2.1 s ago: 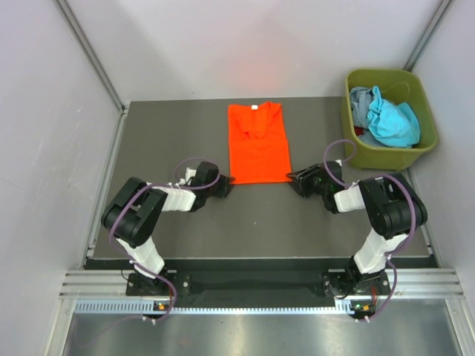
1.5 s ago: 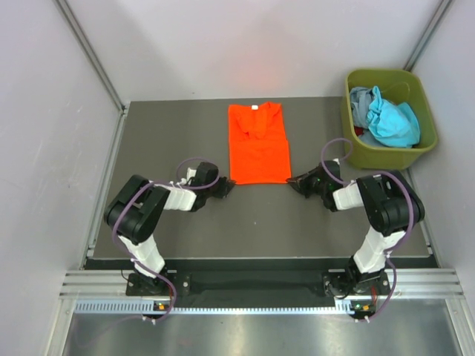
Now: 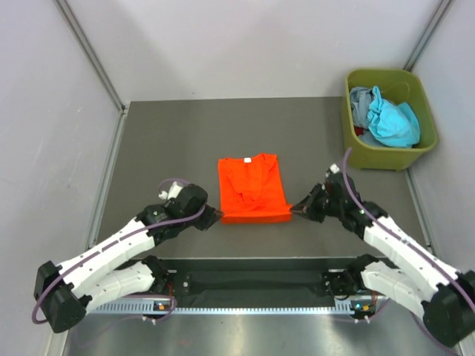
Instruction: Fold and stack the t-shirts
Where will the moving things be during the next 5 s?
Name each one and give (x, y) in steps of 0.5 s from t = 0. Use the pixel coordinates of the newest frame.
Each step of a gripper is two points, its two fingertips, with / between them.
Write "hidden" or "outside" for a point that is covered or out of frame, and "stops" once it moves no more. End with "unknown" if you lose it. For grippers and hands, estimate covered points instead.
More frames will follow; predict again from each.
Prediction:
orange t-shirt: (252, 190) (250, 183) (249, 178) (250, 175) (249, 172) (249, 169) stops
robot's left gripper: (221, 214)/(221, 214) (218, 175)/(218, 175) (219, 157)/(219, 157) (224, 149)/(224, 149) (223, 150)/(223, 150) (220, 150)/(220, 150) (213, 145)/(218, 137) (231, 138)/(233, 135) (232, 150)/(233, 148) (227, 141)/(229, 138) (244, 175)/(246, 172)
robot's right gripper: (293, 209)/(293, 209) (283, 173)/(283, 173) (278, 159)/(278, 159) (280, 154)/(280, 154) (278, 150)/(278, 151) (276, 146)/(276, 147) (281, 135)/(284, 138) (265, 141)/(266, 142) (261, 150)/(262, 150) (276, 143)/(277, 145) (261, 176)/(262, 178)

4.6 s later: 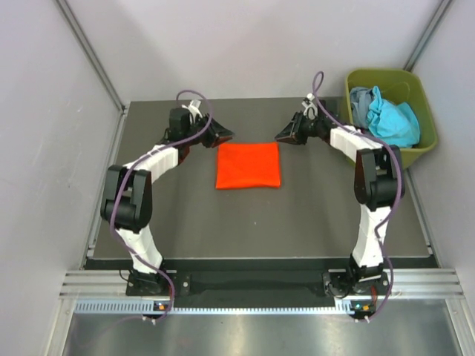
robot's left gripper: (232, 137)/(235, 135) (241, 179)/(243, 176) (246, 169)/(248, 166) (245, 186)/(248, 183) (230, 173)/(233, 171) (221, 193)/(224, 190) (227, 156)/(229, 152) (224, 147)/(226, 143) (207, 153)/(212, 147) (194, 194)/(201, 187) (181, 199)/(189, 189)
robot's right gripper: (274, 139)/(276, 141) (266, 181)/(267, 183) (262, 173)/(264, 174) (277, 189)/(278, 190) (276, 170)/(278, 172) (272, 171)/(274, 173) (269, 143)/(270, 145) (271, 143)/(273, 145) (282, 137)/(286, 141) (261, 168)/(272, 163) (237, 203)/(240, 186)

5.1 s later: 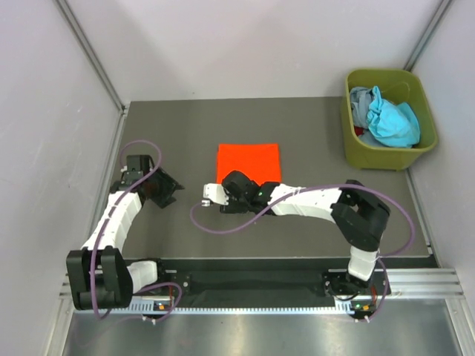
orange t-shirt: (249, 168) (249, 168) (249, 168) (249, 168) (248, 169) (248, 170) (246, 171) (212, 182) (161, 202) (140, 217) (134, 223)
robot's left gripper: (175, 199)/(183, 188) (168, 205)/(174, 193) (174, 204)/(181, 191) (189, 185)/(193, 172) (216, 174)/(221, 161) (220, 166)/(225, 155) (223, 159)/(223, 159) (186, 172)/(186, 172) (125, 213)/(125, 213) (109, 243)/(109, 243) (106, 249)/(106, 248)
robot's right gripper: (239, 202)/(240, 188) (236, 196)/(235, 185) (234, 188)/(234, 188) (236, 182)/(236, 182) (235, 180)/(235, 179) (236, 177)/(236, 177) (237, 182)/(237, 179) (246, 190)/(254, 175) (247, 201)/(257, 187) (246, 210)/(254, 195) (246, 212)/(254, 197)

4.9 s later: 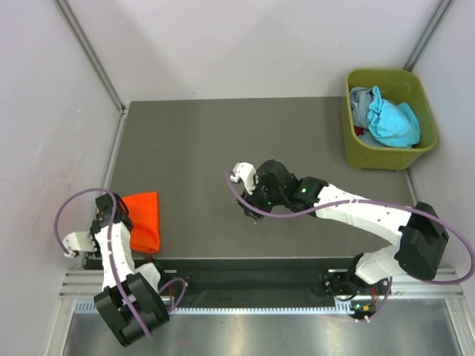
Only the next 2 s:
robot's left gripper: (106, 250)/(106, 248) (104, 246)/(104, 246) (100, 248)/(100, 238) (110, 244)/(105, 219) (129, 206)/(134, 182)
robot's right gripper: (246, 212)/(254, 197) (247, 213)/(255, 198) (247, 213)/(255, 198) (250, 215)/(259, 200) (253, 214)/(265, 202)

